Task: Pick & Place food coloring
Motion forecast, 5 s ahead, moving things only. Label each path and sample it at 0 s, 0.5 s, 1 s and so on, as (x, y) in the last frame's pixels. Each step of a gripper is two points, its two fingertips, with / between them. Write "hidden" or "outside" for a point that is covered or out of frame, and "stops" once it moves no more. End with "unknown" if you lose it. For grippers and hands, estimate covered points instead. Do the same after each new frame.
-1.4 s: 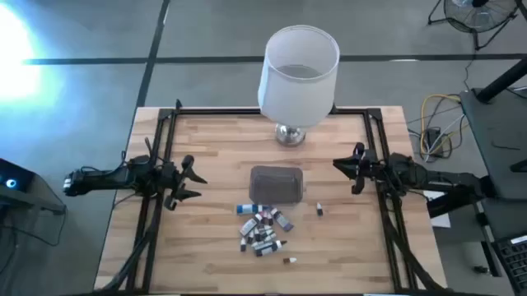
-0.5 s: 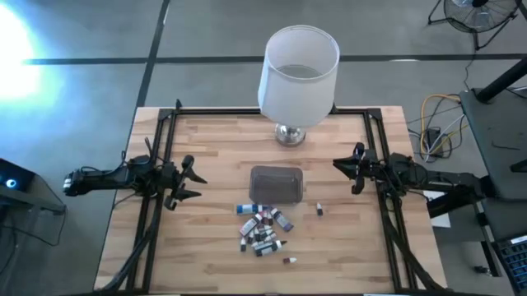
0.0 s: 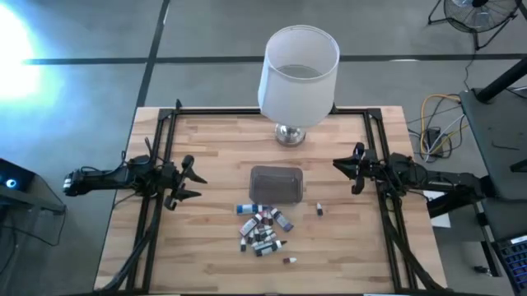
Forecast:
small dark bottle with white cap: (319, 209) (319, 209) (319, 209) (319, 209) (319, 209) (319, 209) (327, 219) (333, 227) hidden hidden hidden
robot's right gripper: (332, 164)/(332, 162) (331, 172)/(330, 172) (325, 189)/(326, 189) (317, 192)/(319, 193) (317, 203)/(326, 202) (315, 207)/(324, 205) (325, 206)/(326, 205) (334, 214)/(342, 210) (333, 227)/(346, 220) (336, 231)/(343, 219) (337, 229)/(350, 222)

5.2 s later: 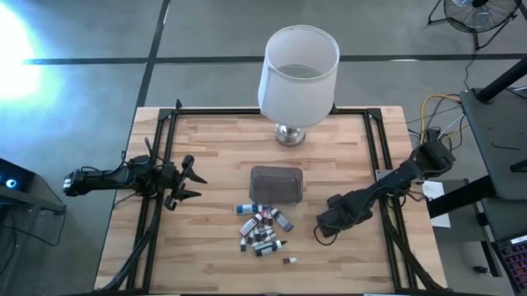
small dark bottle with white cap: hidden hidden hidden (297, 190) (281, 188) stops
small red bottle with white cap: (289, 261) (289, 261) (289, 261) (289, 261) (289, 261) (289, 261) (289, 261) hidden hidden (271, 215) (264, 200)
robot's left gripper: (208, 185)/(204, 195) (208, 185)/(204, 195) (208, 185)/(204, 195) (208, 185)/(204, 195) (208, 184)/(205, 194) (209, 177)/(205, 179) (209, 177)/(206, 178) (209, 178)/(206, 179) (210, 183)/(207, 183) (210, 193)/(209, 194) (219, 193)/(220, 196)
robot's right gripper: (336, 229)/(347, 224) (336, 227)/(343, 224) (327, 219)/(330, 217) (292, 188)/(294, 186) (286, 185)/(295, 175) (305, 213)/(313, 204) (310, 256)/(309, 242) (292, 267)/(291, 253) (293, 257)/(293, 253) (281, 212)/(282, 210) (283, 190)/(290, 178)

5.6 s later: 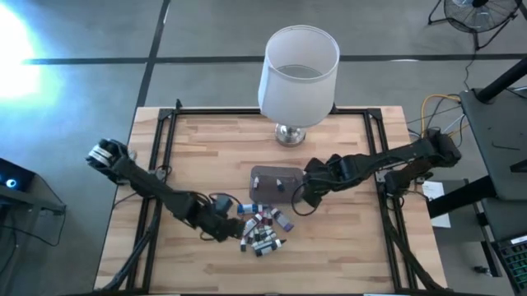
robot's left gripper: (233, 228)/(240, 230) (239, 246)/(248, 248) (238, 238)/(246, 240) (237, 241)/(242, 242) (237, 241)/(240, 242) (225, 228)/(225, 228) (220, 221)/(224, 224) (210, 229)/(219, 229) (214, 232)/(222, 232) (213, 230)/(220, 230) (210, 225)/(218, 225)

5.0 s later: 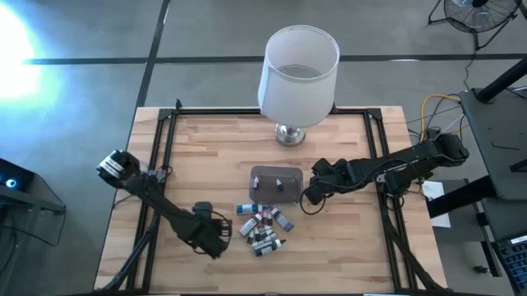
robot's left gripper: (210, 225)/(218, 225) (219, 221)/(219, 230) (217, 227)/(216, 235) (213, 223)/(211, 231) (202, 226)/(210, 228) (201, 222)/(204, 229) (206, 225)/(209, 232) (209, 230)/(213, 236) (204, 226)/(208, 232) (207, 217)/(213, 220) (208, 216)/(215, 218)

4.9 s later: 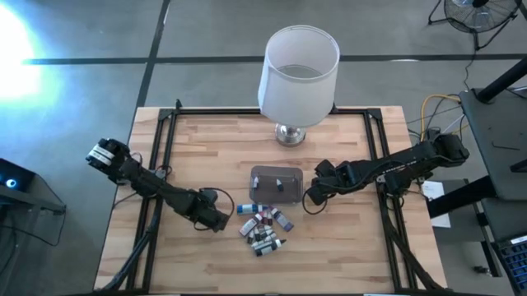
large blue bottle: (251, 209) (251, 209) (251, 209) (251, 209) (251, 209) (251, 209) hidden hidden (247, 197) stops
large maroon bottle: (250, 224) (250, 224) (250, 224) (250, 224) (250, 224) (250, 224) hidden hidden hidden (236, 206) (236, 206)
robot's left gripper: (208, 216)/(215, 219) (209, 214)/(213, 216) (218, 211)/(220, 211) (268, 169)/(269, 170) (267, 179)/(274, 186) (239, 208)/(245, 217) (259, 226)/(263, 236) (255, 217)/(261, 226) (244, 213)/(251, 222) (215, 218)/(221, 228) (201, 217)/(206, 226)
robot's right gripper: (317, 187)/(327, 179) (317, 187)/(327, 179) (316, 177)/(326, 170) (325, 159)/(334, 152) (322, 170)/(330, 163) (315, 199)/(320, 188) (306, 219)/(310, 208) (292, 227)/(297, 217) (279, 233)/(285, 225) (270, 228)/(278, 221) (267, 219)/(278, 217)

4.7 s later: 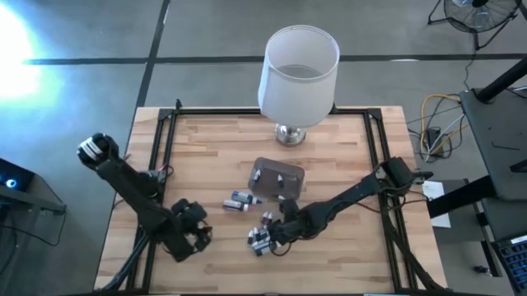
small dark bottle with white cap: (281, 181) (280, 181) (280, 181) (280, 181) (280, 181) (280, 181) (280, 181) hidden (293, 176) stops
small dark bottle with white cap: (264, 218) hidden hidden hidden hidden hidden hidden hidden (258, 188) stops
robot's left gripper: (206, 219)/(212, 228) (201, 217)/(206, 226) (200, 217)/(205, 227) (199, 215)/(204, 225) (200, 215)/(205, 224) (200, 214)/(205, 224) (200, 214)/(205, 224) (200, 214)/(205, 224) (204, 224)/(209, 233) (231, 222)/(236, 227) (247, 228)/(254, 231)
robot's right gripper: (278, 225)/(288, 221) (264, 213)/(275, 211) (271, 220)/(280, 218) (275, 219)/(283, 216) (276, 223)/(285, 221) (282, 227)/(288, 225) (277, 216)/(279, 215) (276, 173)/(282, 170) (282, 211)/(293, 204) (325, 233)/(336, 225) (344, 218)/(354, 210)

